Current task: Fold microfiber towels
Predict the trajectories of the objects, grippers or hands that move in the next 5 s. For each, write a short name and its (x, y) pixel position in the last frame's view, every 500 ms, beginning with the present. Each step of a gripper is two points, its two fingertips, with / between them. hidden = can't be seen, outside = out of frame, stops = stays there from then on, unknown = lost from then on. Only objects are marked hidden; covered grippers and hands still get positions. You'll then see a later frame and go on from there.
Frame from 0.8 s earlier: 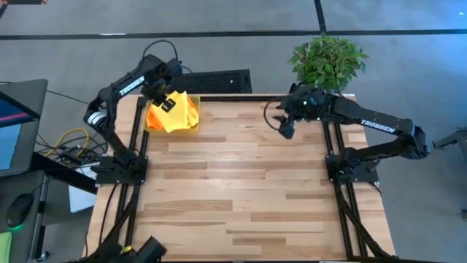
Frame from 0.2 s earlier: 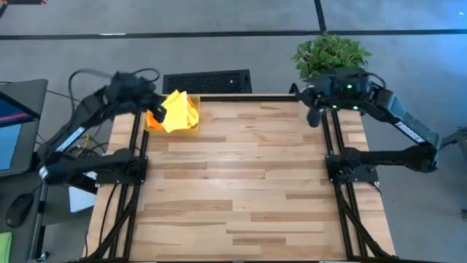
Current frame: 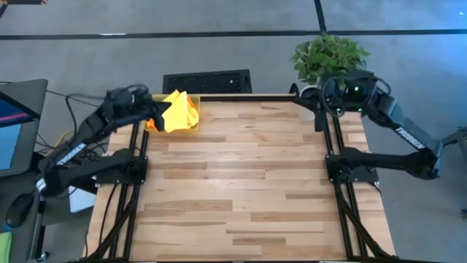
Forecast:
robot's left gripper: (171, 102)/(171, 102) (170, 115)/(170, 115) (167, 118)/(167, 118) (173, 124)/(173, 124) (175, 126)/(175, 126) (176, 129)/(176, 129) (172, 124)/(172, 124) stops
robot's right gripper: (295, 100)/(295, 99) (301, 107)/(301, 107) (320, 118)/(320, 118) (307, 126)/(307, 125) (302, 127)/(302, 126) stops

